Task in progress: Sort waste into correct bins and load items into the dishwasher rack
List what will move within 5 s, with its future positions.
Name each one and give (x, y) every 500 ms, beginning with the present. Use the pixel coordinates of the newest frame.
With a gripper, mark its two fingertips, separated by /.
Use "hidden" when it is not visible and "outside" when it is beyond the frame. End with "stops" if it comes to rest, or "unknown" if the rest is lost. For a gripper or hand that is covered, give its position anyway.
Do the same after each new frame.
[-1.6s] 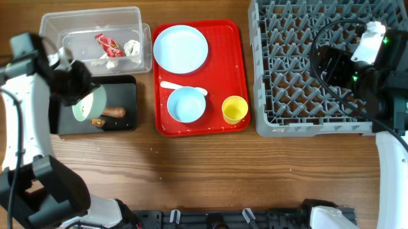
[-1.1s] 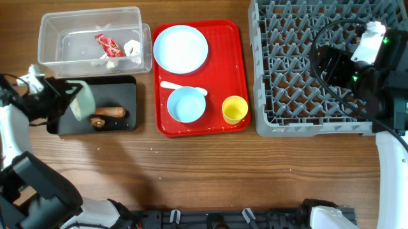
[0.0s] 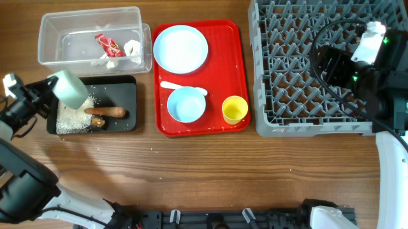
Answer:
green bowl: (69, 89) (87, 78) (105, 68) (136, 58) (173, 55) (193, 62) (207, 70) (208, 73) (210, 75) stops
robot's left gripper: (56, 79)/(56, 79) (48, 82)/(48, 82) (77, 64)/(77, 64) (152, 49)/(152, 49) (192, 49)/(192, 49) (218, 70)/(218, 70) (222, 79)/(229, 84) (206, 71)/(222, 77) (223, 105)/(236, 111) (219, 111)/(229, 115) (224, 110)/(224, 110)
robot's right gripper: (311, 53)/(345, 62) (311, 53)/(345, 62) (313, 46)/(348, 54) (311, 50)/(346, 58) (304, 57)/(337, 66) stops

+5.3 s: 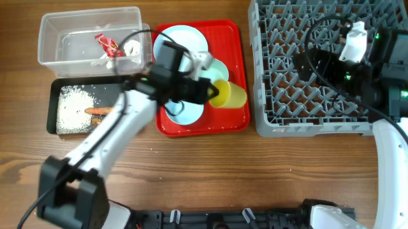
yellow cup: (228, 95) (207, 74) (206, 72) (206, 70) (206, 68) (212, 69) (243, 82) (273, 95) (283, 104) (279, 111) (278, 113)
robot's left gripper: (217, 91)/(217, 91) (198, 74)/(198, 74) (199, 74)/(199, 74) (199, 69)/(199, 69) (198, 69)/(198, 69) (198, 69)/(198, 70) (195, 65)/(198, 65) (163, 81)/(172, 77) (155, 82)/(164, 78) (155, 82)/(165, 79) (147, 82)/(159, 77)
robot's right gripper: (291, 59)/(320, 64) (234, 69)/(245, 55) (209, 83)/(209, 67) (206, 81)/(206, 66) (205, 76)/(205, 64) (216, 67)/(218, 56) (262, 66)/(276, 68) (283, 90)/(304, 93) (276, 104)/(300, 106) (273, 85)/(302, 88) (222, 71)/(238, 71)

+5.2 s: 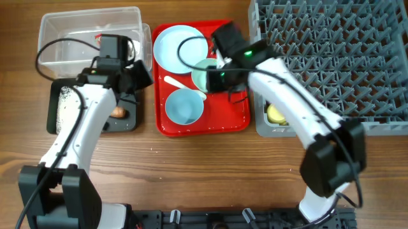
blue bowl: (184, 107) (184, 106) (215, 80) (267, 37) hidden (293, 6) (287, 8) (278, 18) (272, 24) stops
robot's left gripper: (137, 82)/(149, 76) (124, 84)/(138, 75) (119, 90)/(144, 73) stops
robot's right gripper: (207, 88)/(219, 88) (199, 107)/(205, 107) (205, 111)/(205, 111) (283, 55)/(284, 56) outside outside (296, 9)/(296, 9) (272, 18)/(292, 7) (253, 15)/outside (208, 64)/(228, 60) (219, 76)/(231, 75)

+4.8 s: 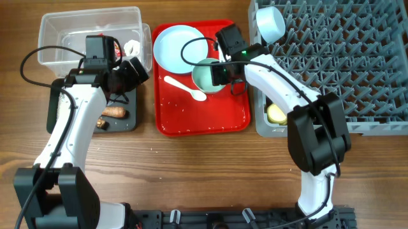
green bowl: (210, 76) (216, 77) (216, 77) (229, 62) (265, 25) (308, 37) (299, 42) (291, 48) (284, 52) hidden hidden
robot's right gripper: (214, 77)/(227, 76) (218, 74)/(233, 73) (228, 73)/(238, 73) (232, 78)/(232, 78) (293, 29)/(293, 29) (321, 37)/(321, 37) (312, 39)/(312, 39) (303, 42)/(303, 42) (258, 62)/(278, 47) (225, 62)/(253, 44) (191, 57)/(213, 42)

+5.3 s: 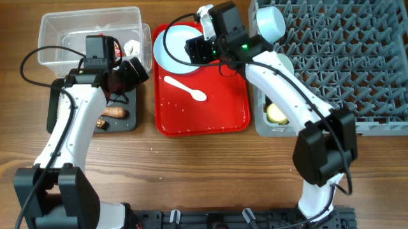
light blue plate: (180, 49) (180, 49) (180, 49) (178, 52) (175, 60) (193, 30) hidden hidden hidden hidden hidden
white plastic spoon: (186, 88) (186, 88) (186, 88) (186, 88) (183, 95) stops
robot's right gripper: (186, 48)/(209, 40) (190, 36)/(209, 34) (195, 53)/(207, 55) (201, 61)/(205, 62) (200, 69)/(200, 69) (224, 42)/(224, 42) outside outside (333, 8)/(333, 8) (312, 16)/outside (222, 37)/(249, 12)

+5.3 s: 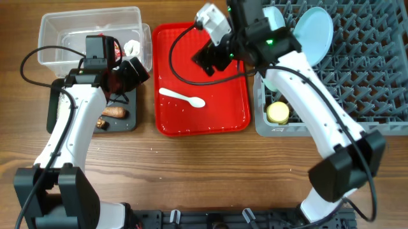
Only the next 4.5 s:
white plastic spoon: (182, 97) (182, 97) (182, 97) (193, 94) (208, 86) (215, 69) (266, 65) (328, 65) (319, 83) (319, 85)
robot's right gripper: (193, 61)/(213, 39) (185, 97)/(201, 79) (185, 107)/(198, 88) (189, 100)/(195, 92) (214, 91)/(215, 90) (218, 79)/(219, 79) (256, 42)/(257, 42) (326, 61)/(327, 62) (319, 69)/(324, 79) (311, 56)/(342, 71)

